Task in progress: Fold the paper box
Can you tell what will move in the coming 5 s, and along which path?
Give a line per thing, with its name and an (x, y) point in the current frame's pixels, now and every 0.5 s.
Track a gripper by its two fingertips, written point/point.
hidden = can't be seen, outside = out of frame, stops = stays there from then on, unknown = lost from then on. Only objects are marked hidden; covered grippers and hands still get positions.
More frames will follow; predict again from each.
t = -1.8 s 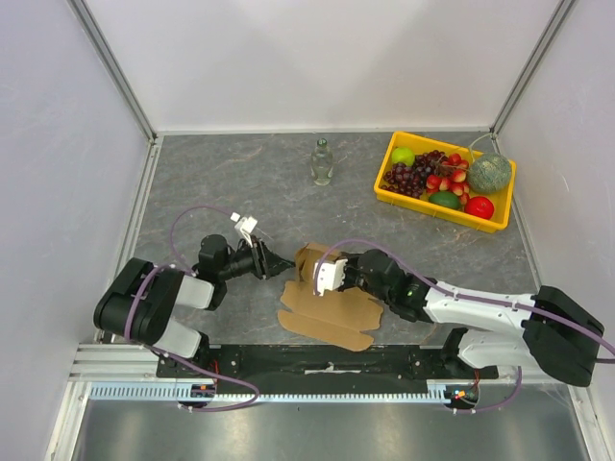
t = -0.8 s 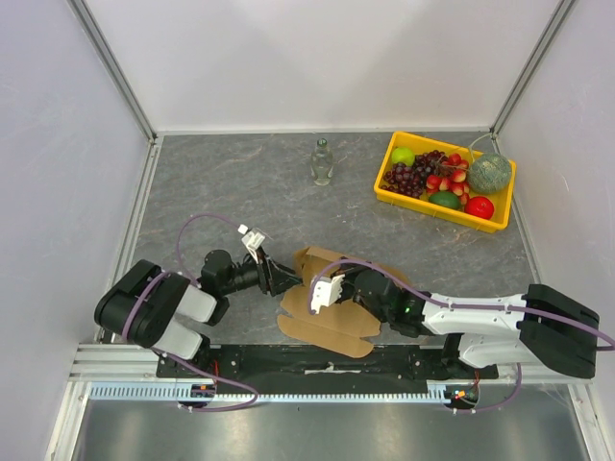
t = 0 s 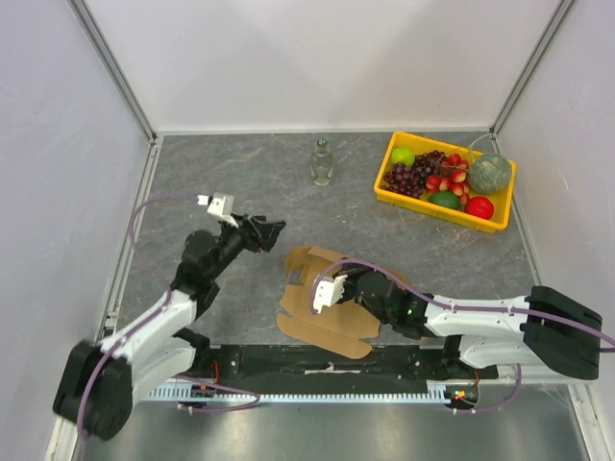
brown cardboard box blank: (332, 303) (332, 303) (332, 303) (332, 303) (332, 303) (330, 307) (328, 309) (326, 312) (325, 314) (324, 316) (321, 319)
robot's left gripper: (266, 217)/(284, 222) (274, 242)/(290, 242) (286, 258)/(295, 263) (293, 270)/(301, 276) (297, 268)/(306, 276) (305, 260)/(314, 271) (303, 261)/(314, 273) (302, 269)/(312, 280) (303, 273)/(312, 282) (304, 274)/(310, 280) (307, 274)/(307, 275)
robot's right gripper: (342, 259)/(342, 259) (341, 260)/(341, 260) (340, 260)/(340, 260) (339, 260)/(339, 260) (339, 261)/(339, 261) (337, 265)/(337, 265) (336, 266)/(336, 266) (334, 269)/(334, 269) (331, 276)/(331, 273) (330, 284)/(331, 277) (327, 286)/(328, 278)

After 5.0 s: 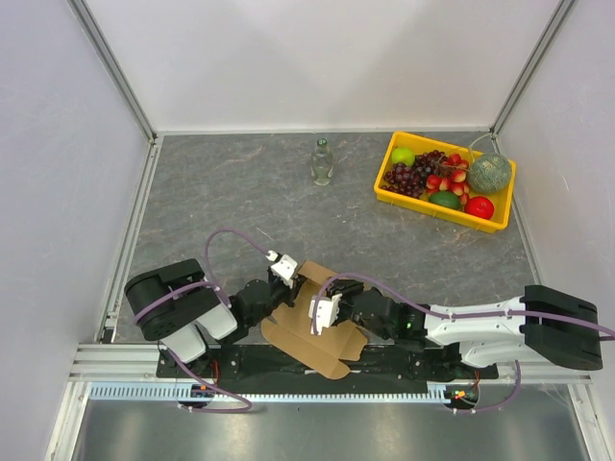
robot's left gripper: (307, 274)/(307, 274) (308, 274)/(308, 274) (312, 276)/(312, 276) (297, 274)/(317, 290) (293, 262)/(312, 278) (283, 265)/(289, 268) (333, 227)/(334, 228) (337, 266)/(337, 266) (332, 278)/(332, 278) (330, 281)/(330, 281) (321, 273)/(324, 277)
robot's right gripper: (327, 286)/(328, 278) (326, 291)/(327, 282) (325, 294)/(328, 281) (324, 289)/(333, 269) (339, 265)/(357, 251) (363, 274)/(382, 270) (380, 301)/(399, 298) (385, 319)/(401, 316) (384, 324)/(394, 322) (382, 324)/(390, 323) (386, 316)/(386, 316)

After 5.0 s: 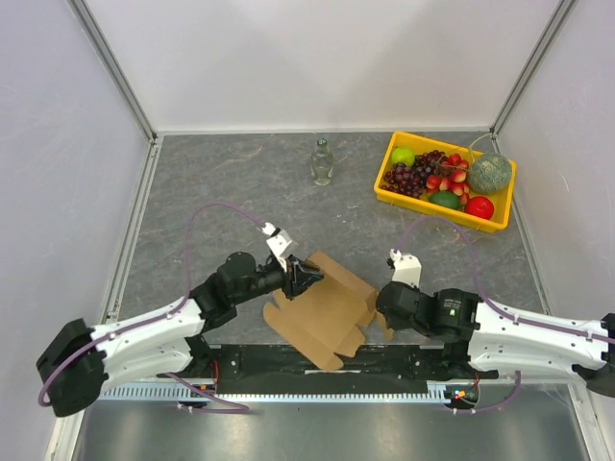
brown cardboard box blank: (324, 308) (315, 262) (290, 271) (287, 265) (287, 263) (294, 267) (302, 272) (314, 279) stops
robot's left gripper: (320, 269)/(323, 274) (303, 227)/(308, 232) (305, 210)/(307, 212) (297, 208)/(299, 210) (301, 189)/(302, 189) (296, 211)/(296, 211) (297, 227)/(297, 227) (297, 243)/(297, 243) (294, 235)/(298, 237) (302, 224)/(307, 226) (313, 230)/(318, 233)
robot's right gripper: (386, 313)/(386, 313) (374, 267)/(374, 267) (348, 255)/(348, 255) (343, 243)/(343, 243) (344, 243)/(344, 243) (347, 234)/(347, 234) (348, 231)/(348, 231) (348, 229)/(348, 229) (348, 228)/(352, 223) (352, 219)/(365, 211) (357, 238)/(368, 237)

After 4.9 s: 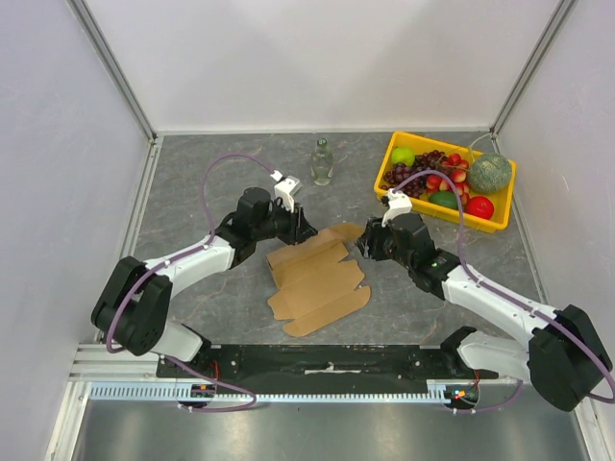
robot's left gripper: (312, 229)/(317, 231) (311, 236)/(316, 239) (312, 237)/(317, 240) (314, 238)/(318, 241) (315, 239)/(319, 242) (316, 240)/(320, 243) (319, 242)/(322, 244) (317, 243)/(320, 245) (312, 246)/(315, 248) (312, 252)/(315, 255) (312, 252)/(315, 255)
robot's right gripper: (357, 241)/(369, 239) (349, 230)/(353, 230) (341, 235)/(344, 234) (331, 242)/(333, 241) (326, 248)/(327, 248) (324, 247)/(325, 247) (326, 248)/(326, 248) (339, 240)/(341, 241) (353, 253)/(354, 253) (349, 256)/(350, 256) (344, 262)/(344, 262)

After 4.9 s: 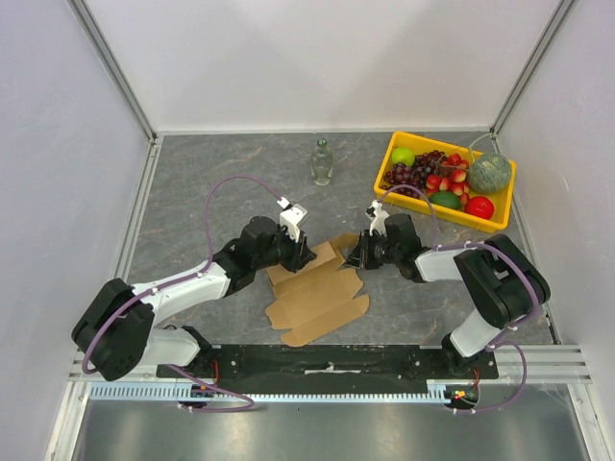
robot's right gripper: (344, 261)/(345, 261) (336, 259)/(337, 259) (326, 268)/(327, 268) (327, 267)/(329, 266) (352, 239)/(360, 237) (364, 246)/(380, 240) (357, 238)/(368, 229) (357, 244)/(360, 240) (356, 244)/(356, 244) (350, 253)/(350, 253) (349, 255)/(349, 255)

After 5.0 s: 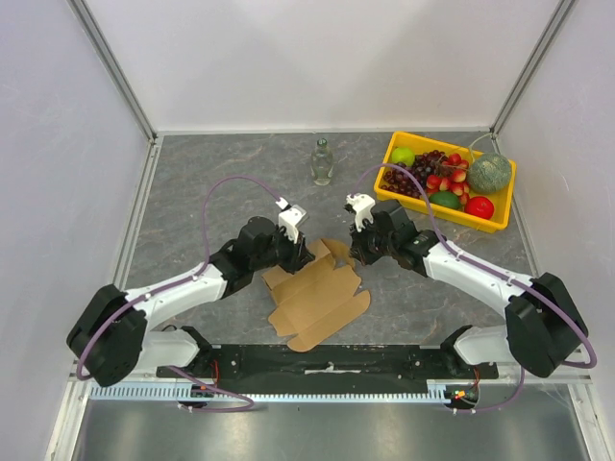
robot's left gripper: (311, 253)/(314, 256) (339, 275)/(341, 277) (350, 281)/(350, 281) (350, 284)/(350, 284) (355, 284)/(355, 284) (356, 283)/(356, 283) (356, 283)/(356, 283) (356, 283)/(356, 283) (358, 287)/(358, 287) (336, 265)/(336, 265) (307, 254)/(307, 254)

